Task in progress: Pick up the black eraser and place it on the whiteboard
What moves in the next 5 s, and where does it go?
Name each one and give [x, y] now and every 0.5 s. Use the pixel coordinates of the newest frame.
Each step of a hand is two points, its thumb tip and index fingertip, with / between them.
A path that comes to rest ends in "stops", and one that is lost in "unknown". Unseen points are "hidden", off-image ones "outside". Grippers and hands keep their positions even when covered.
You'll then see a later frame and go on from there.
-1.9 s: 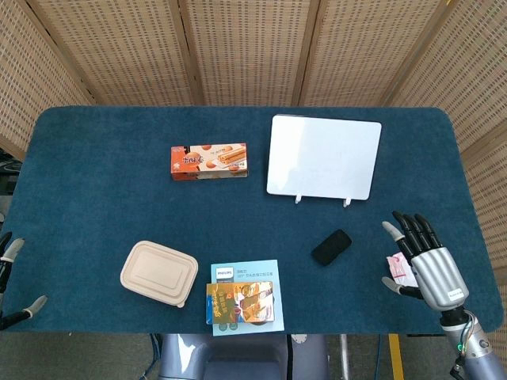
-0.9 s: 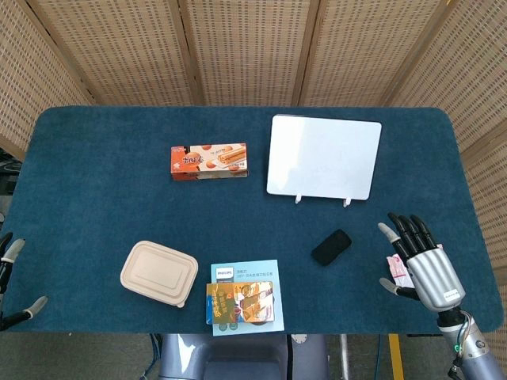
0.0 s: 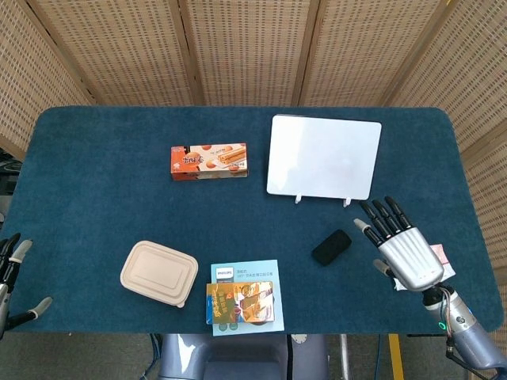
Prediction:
left robot hand: [51, 298]/[31, 241] [54, 298]/[35, 241] [55, 299]/[38, 241] [58, 299]/[41, 241] [61, 298]/[45, 241] stops
right robot hand: [375, 261]/[355, 220] [361, 256]/[344, 232] [345, 254]/[333, 237] [331, 258]/[320, 244] [325, 254]/[314, 239] [318, 253]/[307, 239] [313, 251]/[300, 237] [317, 250]/[303, 236] [320, 250]/[305, 235] [323, 251]/[309, 235] [331, 250]/[316, 232]

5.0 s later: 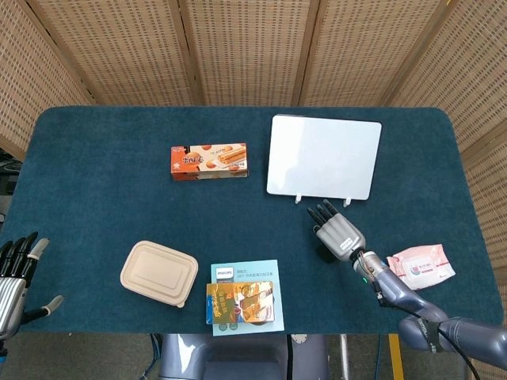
black eraser: [334, 245] [334, 245] [334, 245] [337, 248] [339, 249] [342, 241] [343, 224] [337, 207] [327, 190] [330, 179] [330, 170]
left robot hand: [63, 297]/[48, 239] [63, 297]/[48, 240] [63, 297]/[49, 240] [63, 297]/[49, 240] [63, 297]/[49, 240] [62, 297]/[47, 239] [60, 297]/[44, 239] [58, 296]/[40, 238] stops
right robot hand: [331, 250]/[316, 232] [338, 251]/[323, 231] [337, 252]/[322, 233] [341, 254]/[326, 237] [343, 254]/[329, 237] [345, 247]/[330, 227] [346, 231]/[334, 207] [343, 218]/[332, 188] [334, 203]/[326, 170] [334, 193]/[328, 159] [332, 184]/[330, 150]

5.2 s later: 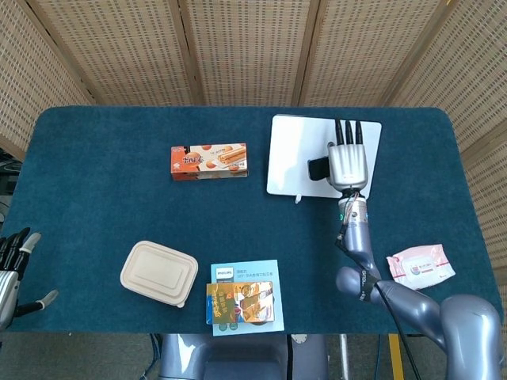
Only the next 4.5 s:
right robot hand: [330, 180]/[330, 147] [326, 177]/[328, 144] [330, 176]/[330, 143] [332, 175]/[332, 143] [333, 173]/[333, 142] [332, 173]/[332, 142] [331, 174]/[331, 142] [334, 176]/[333, 139] [343, 181]/[344, 127] [361, 191]/[369, 133]

